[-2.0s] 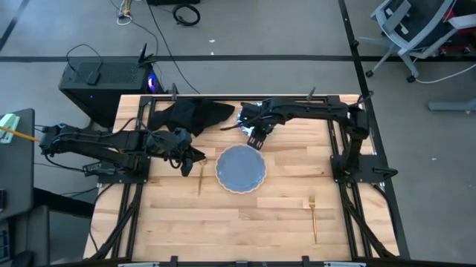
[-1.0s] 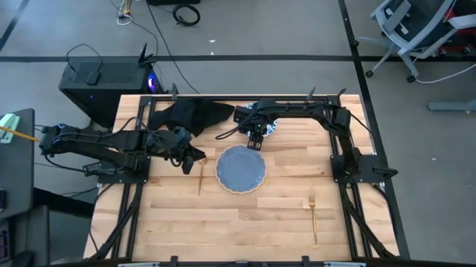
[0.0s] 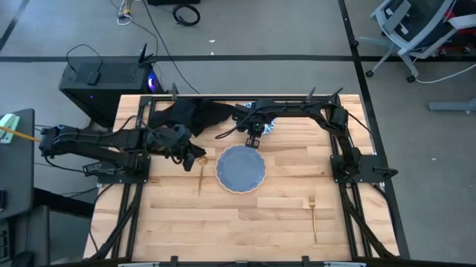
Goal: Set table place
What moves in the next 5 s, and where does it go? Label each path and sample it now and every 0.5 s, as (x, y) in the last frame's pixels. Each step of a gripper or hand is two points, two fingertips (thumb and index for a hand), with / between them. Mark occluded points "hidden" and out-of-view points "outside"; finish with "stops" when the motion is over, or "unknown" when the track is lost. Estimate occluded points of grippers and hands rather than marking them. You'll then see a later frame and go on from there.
blue and white patterned plate: (255, 119) (251, 112) (244, 136) (238, 160) (239, 166) stops
robot's left gripper: (205, 150)/(206, 153) (205, 151)/(206, 153) (206, 150)/(207, 153) (208, 158)/(208, 160) (207, 161)/(208, 164) (207, 161)/(208, 164) (207, 161)/(208, 164) (207, 161)/(208, 164) (207, 161)/(207, 164) (202, 155)/(202, 158) (186, 164)/(189, 166)
robot's right gripper: (254, 134)/(254, 134) (253, 126)/(253, 126) (249, 149)/(249, 149) (247, 175)/(247, 175) (247, 181)/(247, 181) (247, 184)/(247, 182) (247, 186)/(246, 181) (246, 184)/(245, 176) (249, 170)/(249, 161) (260, 162)/(260, 153) (265, 163)/(265, 155)

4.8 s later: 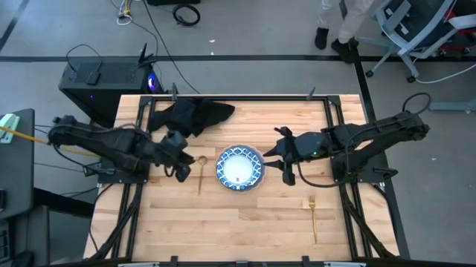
gold spoon: (202, 174) (202, 174) (202, 174) (202, 174) (202, 174) (202, 174) (201, 174) (199, 174) (195, 172) (198, 171) (212, 170)
robot's left gripper: (193, 158)/(195, 161) (190, 169)/(193, 171) (197, 167)/(200, 168) (201, 167)/(204, 168) (202, 166)/(204, 167) (201, 167)/(204, 168) (202, 168)/(203, 168) (202, 169)/(202, 169) (197, 167)/(197, 167) (203, 162)/(203, 163) (226, 157)/(226, 157)

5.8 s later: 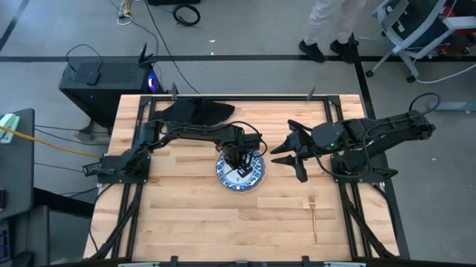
gold fork: (314, 218) (314, 218) (314, 218) (314, 218) (314, 218) (314, 218) (314, 218) (315, 218) (314, 215) (309, 207) (299, 189)
robot's left gripper: (235, 168)/(235, 168) (235, 166)/(237, 168) (233, 152)/(235, 154) (219, 142)/(220, 143) stops
robot's right gripper: (272, 161)/(271, 154) (272, 161)/(271, 154) (284, 164)/(284, 158) (307, 187)/(311, 184) (316, 211)/(322, 209) (313, 216)/(319, 214) (313, 214)/(319, 212) (312, 214)/(318, 213) (314, 213)/(315, 213) (309, 206)/(309, 206) (295, 181)/(295, 181)

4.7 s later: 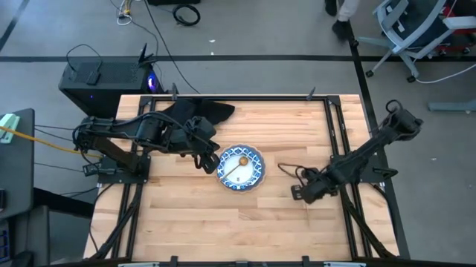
gold fork: (306, 203) (294, 180) (285, 165) (281, 165) stops
human hand: outside outside outside outside (367, 12)/(370, 15) (388, 23)/(392, 26) (413, 37)/(417, 40) (412, 43)/(416, 46) (410, 50)/(414, 53) (405, 54)/(409, 57) (394, 57)/(398, 59)
robot's left gripper: (218, 145)/(219, 146) (218, 145)/(219, 146) (218, 145)/(219, 146) (218, 145)/(219, 146) (218, 145)/(219, 146) (215, 144)/(216, 144) (202, 124)/(203, 125) (198, 118)/(202, 119) (198, 120)/(200, 122) (201, 124)/(203, 127) (195, 131)/(197, 134)
robot's right gripper: (305, 198)/(305, 198) (289, 168)/(289, 168) (282, 160)/(282, 160) (280, 161)/(280, 161) (278, 159)/(280, 159) (277, 154)/(281, 154) (278, 141)/(281, 141) stops

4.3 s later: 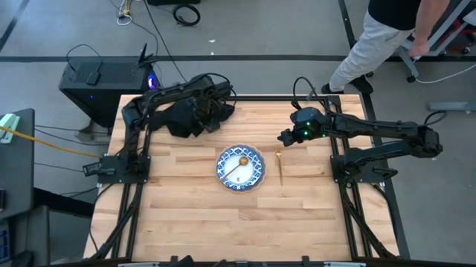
human hand: (410, 53)/(414, 56) (399, 56)/(403, 59) (388, 58)/(392, 61) outside outside outside outside outside outside outside outside
robot's left gripper: (200, 124)/(202, 126) (196, 130)/(198, 132) (194, 130)/(195, 132) (190, 127)/(191, 129) (192, 129)/(192, 131) (193, 128)/(193, 129) (192, 129)/(193, 130) (193, 128)/(194, 132) (193, 128)/(194, 132) (192, 128)/(194, 133) (186, 134)/(187, 138)

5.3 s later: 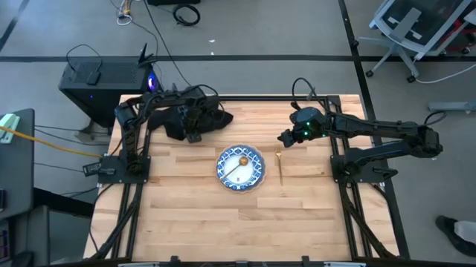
black cloth napkin: (189, 120) (190, 118) (197, 126) (198, 127) (198, 131) (193, 143) (190, 152) stops
robot's left gripper: (185, 135)/(185, 135) (197, 119)/(197, 119) (212, 117)/(212, 117) (213, 120)/(213, 120) (211, 123)/(211, 123) (182, 143)/(182, 143) (186, 172)/(186, 172) (189, 178)/(191, 180) (185, 188)/(189, 192) (165, 192)/(168, 197) (164, 201)/(166, 205)
robot's right gripper: (277, 139)/(281, 137) (269, 132)/(272, 127) (253, 127)/(254, 120) (247, 126)/(248, 118) (251, 123)/(252, 115) stops

